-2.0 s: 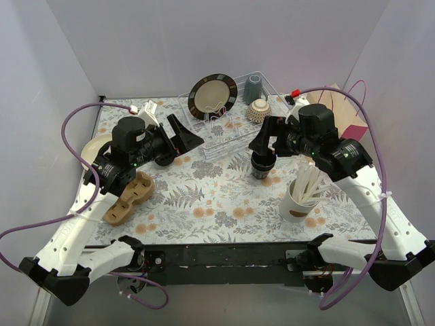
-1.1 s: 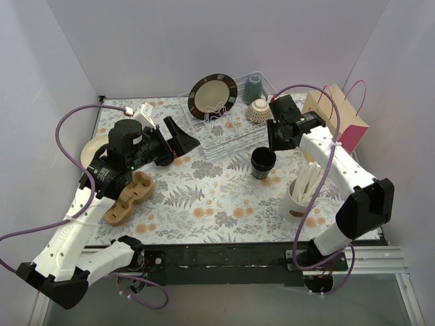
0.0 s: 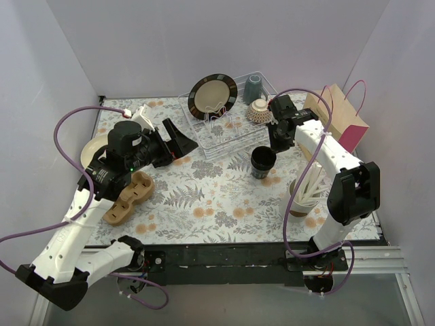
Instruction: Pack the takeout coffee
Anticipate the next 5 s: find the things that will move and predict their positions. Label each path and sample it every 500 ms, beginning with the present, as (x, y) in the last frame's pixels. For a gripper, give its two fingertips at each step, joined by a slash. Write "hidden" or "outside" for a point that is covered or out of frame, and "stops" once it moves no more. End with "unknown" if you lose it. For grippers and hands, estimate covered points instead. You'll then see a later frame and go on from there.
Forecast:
dark takeout coffee cup: (262, 162) (261, 160) (261, 160) (261, 159) (260, 158) (259, 158) (258, 158) (260, 151) (263, 140) (260, 137) (230, 180)
robot's left gripper: (177, 153)/(197, 143) (177, 153)/(196, 144) (176, 156)/(196, 146) (177, 157)/(197, 148) (179, 165)/(199, 156) (188, 166)/(207, 156) (187, 168)/(206, 159) (186, 169)/(205, 159) (183, 170)/(203, 161) (180, 167)/(200, 158) (175, 172)/(196, 163)
robot's right gripper: (275, 152)/(275, 152) (274, 153)/(275, 153) (274, 153)/(274, 153) (274, 153)/(274, 153) (273, 151)/(273, 151) (272, 151)/(272, 151) (272, 151)/(272, 151) (272, 147)/(272, 147) (276, 134)/(276, 134) (272, 130)/(272, 130) (238, 166)/(238, 166)

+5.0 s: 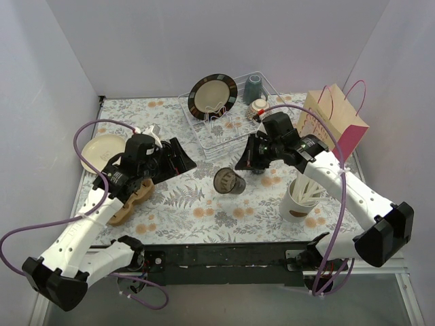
dark takeout coffee cup: (229, 181) (188, 216) (173, 233) (172, 242) (169, 244) (167, 243) (171, 233) (198, 199) (203, 189) (210, 182) (219, 174)
robot's left gripper: (175, 173)/(196, 164) (176, 190)/(195, 180) (165, 195)/(188, 183) (156, 172)/(177, 156) (153, 175)/(173, 159) (153, 178)/(173, 161) (155, 181)/(175, 164) (176, 191)/(192, 176) (185, 193)/(196, 181) (195, 188)/(195, 187) (207, 170)/(207, 169)
robot's right gripper: (236, 167)/(236, 167) (229, 175)/(229, 175) (211, 197)/(223, 191) (184, 240)/(187, 220) (173, 246)/(178, 225) (169, 251)/(174, 233) (174, 240)/(179, 227) (201, 205)/(208, 194) (206, 196)/(214, 185) (205, 198)/(217, 183) (223, 188)/(243, 172)

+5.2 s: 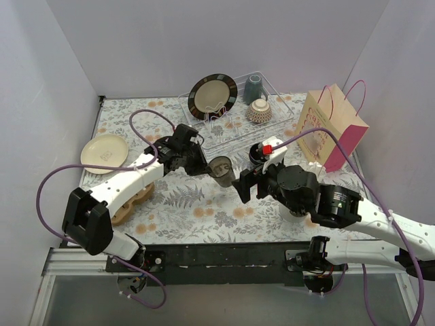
dark takeout coffee cup: (222, 171) (220, 177) (215, 183) (213, 184) (213, 184) (213, 184) (213, 184) (213, 184) hidden hidden hidden
black cup lid: (163, 152) (163, 152) (163, 152) hidden (163, 152) (163, 150) (163, 149) (165, 147) (176, 158) (188, 169) (194, 180)
robot's left gripper: (210, 171)/(211, 171) (203, 176)/(205, 176) (196, 181)/(203, 179) (170, 154)/(182, 147) (145, 154)/(155, 147) (150, 159)/(156, 155) (152, 160)/(154, 158) (153, 152)/(155, 151) (176, 160)/(177, 159) (183, 180)/(184, 178) (184, 192)/(186, 191)
robot's right gripper: (233, 181)/(255, 167) (238, 180)/(262, 167) (237, 180)/(261, 167) (232, 181)/(254, 167) (231, 181)/(253, 166) (232, 180)/(254, 166) (233, 180)/(255, 166) (229, 180)/(251, 163) (210, 184)/(217, 158) (199, 192)/(193, 170) (201, 190)/(195, 179)

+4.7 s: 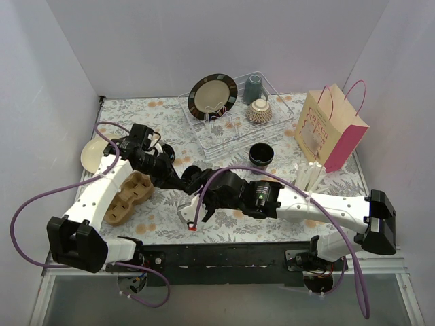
black cup lid: (192, 175) (195, 185) (187, 177) (216, 152) (224, 152) (220, 161) (218, 164) (216, 166) (214, 171) (214, 175) (215, 178)
robot's left gripper: (183, 188)/(185, 186) (183, 194)/(185, 193) (172, 132)/(185, 123) (180, 144)/(192, 144) (200, 148)/(202, 157) (210, 151)/(208, 160) (210, 155)/(209, 157) (208, 161)/(209, 161) (204, 170)/(206, 169) (205, 175)/(208, 173) (207, 176)/(210, 174)
robot's right gripper: (200, 193)/(192, 177) (203, 193)/(202, 191) (191, 196)/(191, 193) (223, 148)/(224, 146) (227, 159)/(227, 158) (224, 164)/(223, 163) (221, 163)/(219, 162) (221, 155)/(228, 153) (234, 156)/(246, 155) (234, 161)/(246, 161) (233, 162)/(245, 162)

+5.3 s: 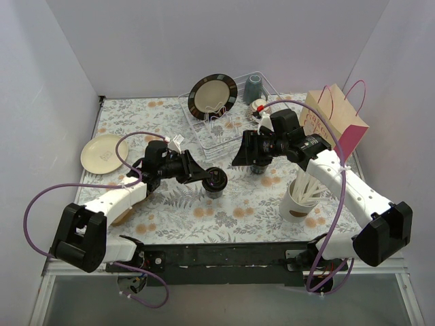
robot's left gripper: (206, 177)/(209, 175) (205, 179)/(208, 177) (205, 178)/(208, 176) (202, 177)/(208, 175) (196, 174)/(206, 170) (195, 173)/(206, 169) (198, 179)/(207, 176) (201, 180)/(207, 178) (201, 180)/(207, 179) (199, 182)/(207, 179) (201, 187)/(211, 182)
robot's right gripper: (233, 163)/(244, 162) (232, 164)/(244, 162) (229, 168)/(240, 166) (222, 177)/(234, 174) (221, 178)/(233, 175) (216, 174)/(228, 172) (216, 176)/(228, 175) (216, 180)/(226, 178) (217, 181)/(224, 180) stops

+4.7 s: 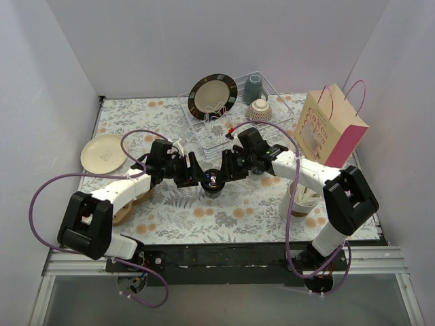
robot's left gripper: (199, 184)/(209, 180) (202, 187)/(210, 183) (204, 182)/(212, 179) (204, 182)/(211, 181) (205, 181)/(212, 180) (205, 182)/(213, 180) (206, 182)/(213, 180) (207, 181)/(214, 179) stops
robot's right gripper: (217, 181)/(223, 181) (216, 182)/(222, 181) (220, 179)/(228, 179) (227, 175)/(231, 175) (226, 177)/(230, 177) (226, 177)/(229, 177) (227, 178)/(228, 178) (228, 174)/(230, 174) (231, 164)/(234, 164) (228, 171)/(230, 171) (228, 173)/(230, 173)

